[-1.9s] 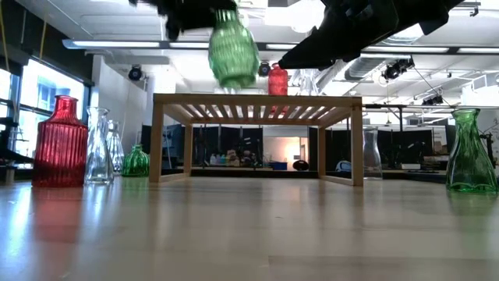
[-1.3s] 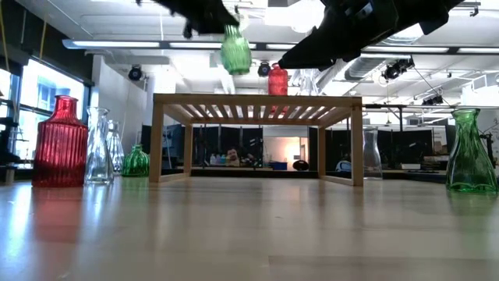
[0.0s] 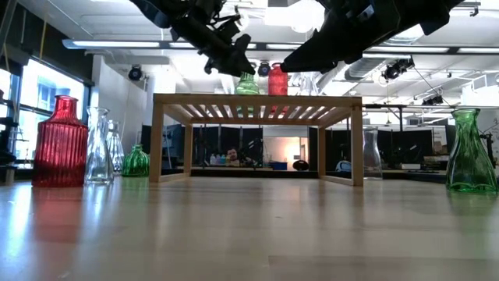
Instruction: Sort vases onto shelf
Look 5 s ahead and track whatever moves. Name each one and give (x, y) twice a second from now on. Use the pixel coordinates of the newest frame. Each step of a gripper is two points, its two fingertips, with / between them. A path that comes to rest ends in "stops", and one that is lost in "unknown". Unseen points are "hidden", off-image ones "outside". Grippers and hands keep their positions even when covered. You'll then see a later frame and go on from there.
green embossed glass vase: (247, 92) (243, 87) (239, 82) (235, 77) (271, 80) (290, 78) (292, 77) (273, 81) stops
robot's left gripper: (245, 77)/(252, 75) (244, 79)/(252, 76) (232, 52)/(239, 49) (225, 37)/(227, 36) (226, 54)/(226, 54) (229, 51)/(229, 51) (231, 52)/(231, 52) (229, 64)/(229, 64) (228, 65)/(229, 64) (224, 72)/(224, 72) (223, 74)/(223, 74)
robot's right gripper: (285, 64)/(282, 68) (285, 64)/(282, 68) (285, 64)/(282, 68) (284, 62)/(281, 66) (275, 65)/(276, 69) (276, 71)/(278, 74) (282, 70)/(283, 73) (300, 55)/(301, 59) (304, 62)/(307, 62) (295, 89)/(293, 82) (293, 101)/(291, 97)

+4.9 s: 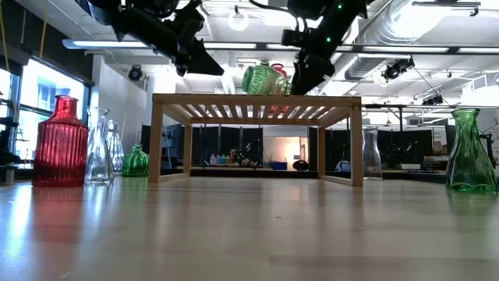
green embossed glass vase: (271, 82) (272, 81) (277, 57) (267, 51) (276, 105) (280, 142) (277, 155) (277, 159) (276, 162) (273, 164) (269, 164)
robot's left gripper: (223, 74)/(223, 73) (224, 71)/(225, 71) (214, 44)/(214, 44) (210, 21)/(210, 20) (209, 12)/(209, 12) (212, 21)/(212, 21) (208, 17)/(207, 17) (218, 31)/(218, 31) (284, 94)/(285, 91) (307, 135)/(313, 133) (304, 157)/(309, 162)
robot's right gripper: (293, 101)/(290, 96) (294, 100)/(292, 98) (298, 82)/(296, 79) (294, 65)/(291, 71) (300, 129)/(303, 135) (303, 168)/(306, 171) (299, 171)/(303, 176) (310, 110)/(307, 120) (375, 92)/(374, 92) (384, 77)/(382, 79) (384, 77)/(382, 79)

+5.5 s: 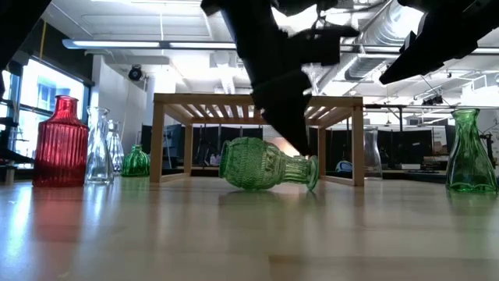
green embossed glass vase: (265, 164) (265, 164) (255, 165) (241, 164) (250, 71) (222, 27) (224, 40) (240, 65) (247, 78) (247, 83) (245, 84)
robot's left gripper: (299, 145)/(303, 155) (299, 151)/(305, 157) (291, 178)/(294, 183) (282, 184)/(280, 190) (310, 82)/(314, 77) outside (237, 19)/(241, 13) (253, 48)/(255, 43) (258, 62)/(260, 58) (258, 68)/(262, 63) (258, 69)/(262, 64)
robot's right gripper: (384, 77)/(382, 79) (384, 77)/(382, 79) (384, 77)/(382, 79) (384, 77)/(382, 79) (383, 75)/(381, 76) (366, 47)/(364, 49) (320, 27)/(320, 29) (306, 40)/(306, 42) (304, 45)/(305, 46) stops

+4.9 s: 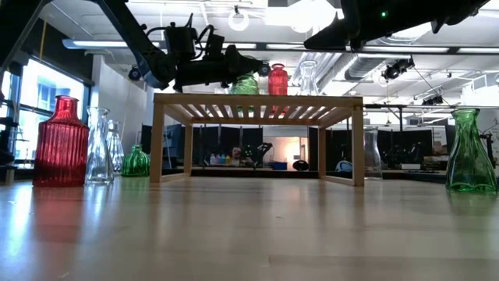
robot's left gripper: (258, 69)/(262, 64) (256, 67)/(260, 63) (254, 73)/(258, 68) (253, 75)/(257, 69) (244, 73)/(248, 68) (226, 75)/(230, 72) (239, 86)/(241, 84) (242, 85)/(242, 85) (242, 89)/(242, 89) (252, 95)/(252, 95) (251, 96)/(251, 96)

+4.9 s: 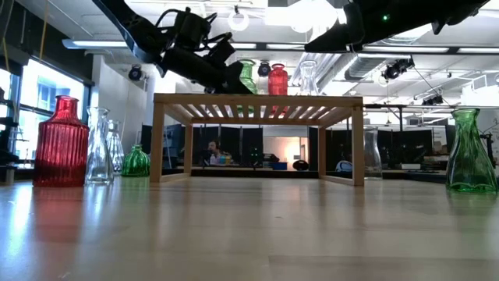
clear ribbed glass vase: (113, 148) (113, 148) (113, 148) (113, 148) (113, 148) (113, 148) (113, 148) (112, 148) (112, 147) (114, 132) (123, 105)
robot's left gripper: (251, 96)/(251, 96) (248, 98)/(248, 98) (232, 79)/(232, 79) (187, 85)/(187, 85) (134, 88)/(135, 88) (116, 109)/(118, 111) (113, 120)/(116, 123) (113, 122)/(115, 123) (112, 122)/(112, 122) (112, 109)/(112, 110) (118, 75)/(118, 75)
robot's right gripper: (305, 49)/(306, 50) (305, 49)/(306, 50) (305, 49)/(305, 50) (303, 42)/(303, 44) (302, 39)/(302, 41) stops

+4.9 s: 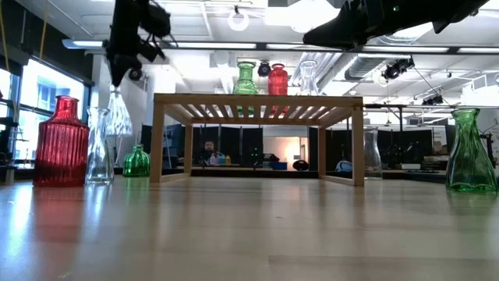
clear ribbed glass vase: (116, 112) (151, 80) (181, 58) (191, 71) (201, 84) (203, 89) (202, 85) (202, 83) (202, 83) (202, 83) (206, 84)
robot's left gripper: (115, 84)/(115, 84) (140, 47)/(140, 48) (175, 29)/(175, 29) (197, 52)/(196, 52) (197, 59)/(197, 59) (199, 59)/(198, 60) (200, 57)/(198, 60) (208, 41)/(207, 44) (177, 44)/(177, 44) (186, 88)/(186, 88) (194, 100)/(194, 100)

